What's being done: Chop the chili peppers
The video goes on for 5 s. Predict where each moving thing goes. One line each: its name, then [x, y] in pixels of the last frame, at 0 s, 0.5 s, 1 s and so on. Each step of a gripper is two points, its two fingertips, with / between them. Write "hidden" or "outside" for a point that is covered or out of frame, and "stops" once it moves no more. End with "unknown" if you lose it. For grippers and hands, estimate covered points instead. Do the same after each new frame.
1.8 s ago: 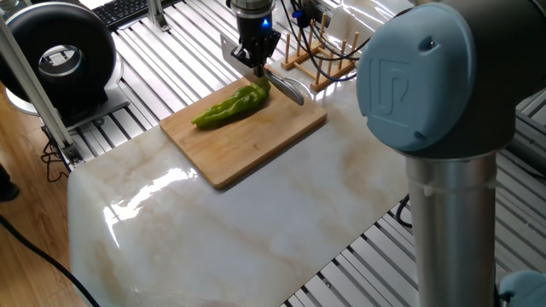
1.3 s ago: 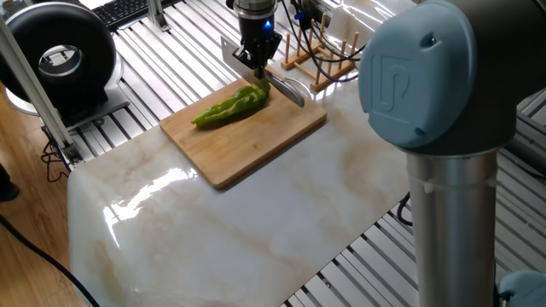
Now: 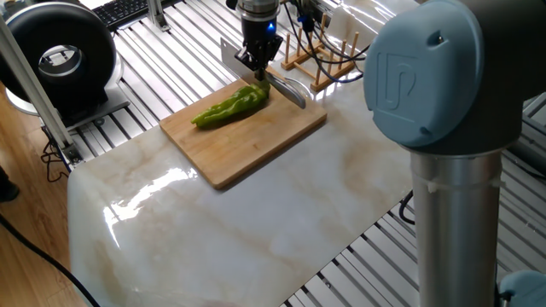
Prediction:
steel cleaver: [258, 75] [259, 76] [261, 74] [262, 73] [263, 75] [265, 75] [269, 71] [269, 69] [270, 72] [272, 77] [273, 80]
gripper: [258, 79]/[258, 79] [258, 80]/[258, 79] [259, 79]/[260, 79] [260, 77]/[260, 77] [261, 78]/[262, 78] [263, 83]/[263, 82] [268, 75]/[268, 74] [268, 73]/[269, 73] [269, 77]/[270, 76] [271, 80]/[271, 80] [271, 85]/[271, 85]

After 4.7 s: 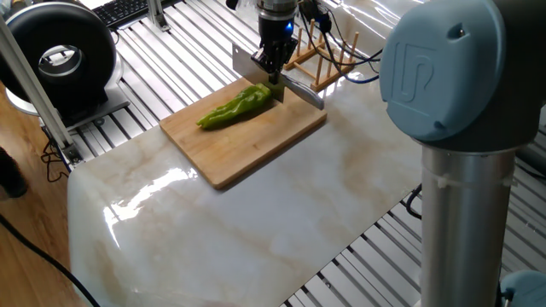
steel cleaver: [273, 78] [273, 81] [271, 78] [269, 78] [264, 76] [260, 71] [257, 64] [254, 59] stops
gripper: [271, 83]/[271, 82] [270, 86]/[270, 86] [271, 84]/[271, 83] [264, 84]/[264, 83] [260, 79]/[260, 79] [257, 79]/[257, 78] [258, 68]/[258, 68] [255, 63]/[256, 63] stops

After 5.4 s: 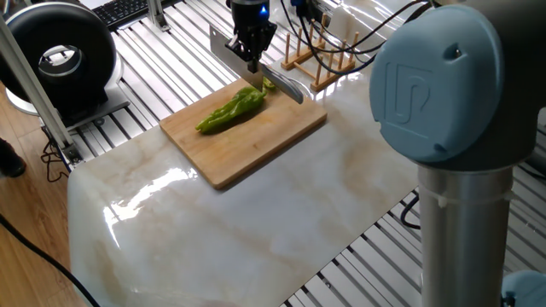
steel cleaver: [251, 66] [253, 70] [254, 72] [255, 75] [255, 77] [256, 78] [256, 79] stops
gripper: [252, 71]/[252, 71] [254, 75]/[255, 75] [256, 79]/[256, 79] [254, 80]/[255, 80] [255, 82]/[255, 82] [255, 84]/[256, 84] stops

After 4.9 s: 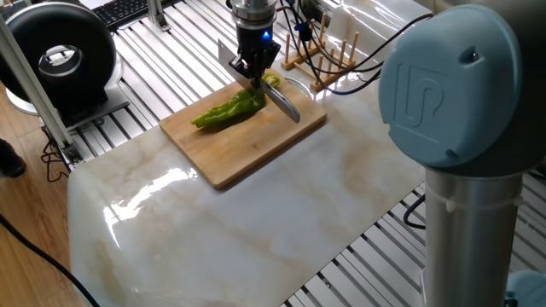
steel cleaver: [254, 83] [254, 84] [255, 84] [256, 85] [256, 85] [256, 84] [256, 84] [254, 81] [250, 79] [248, 76] [248, 70]
gripper: [255, 86]/[256, 86] [254, 88]/[255, 87] [253, 88]/[254, 88] [255, 89]/[255, 89] [256, 89]/[256, 89] [254, 88]/[254, 88] [254, 87]/[255, 87] [251, 86]/[252, 85] [250, 83]/[250, 83] [248, 81]/[249, 81] [249, 76]/[249, 76]

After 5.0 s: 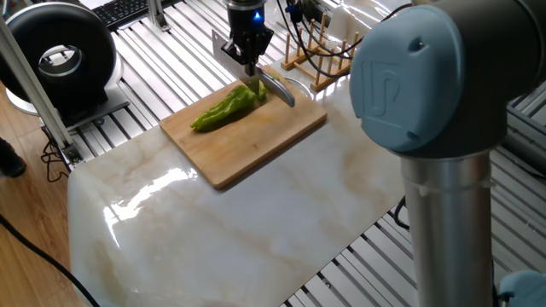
steel cleaver: [248, 70] [245, 64] [241, 68] [241, 74] [242, 78] [245, 79] [245, 81] [245, 83] [245, 87] stops
gripper: [249, 75]/[249, 75] [245, 69]/[246, 69] [241, 73]/[242, 72] [242, 81]/[243, 80] [243, 84]/[243, 84] [246, 84]/[246, 84] [246, 86]/[246, 86] [246, 88]/[246, 88] [245, 91]/[246, 91] stops

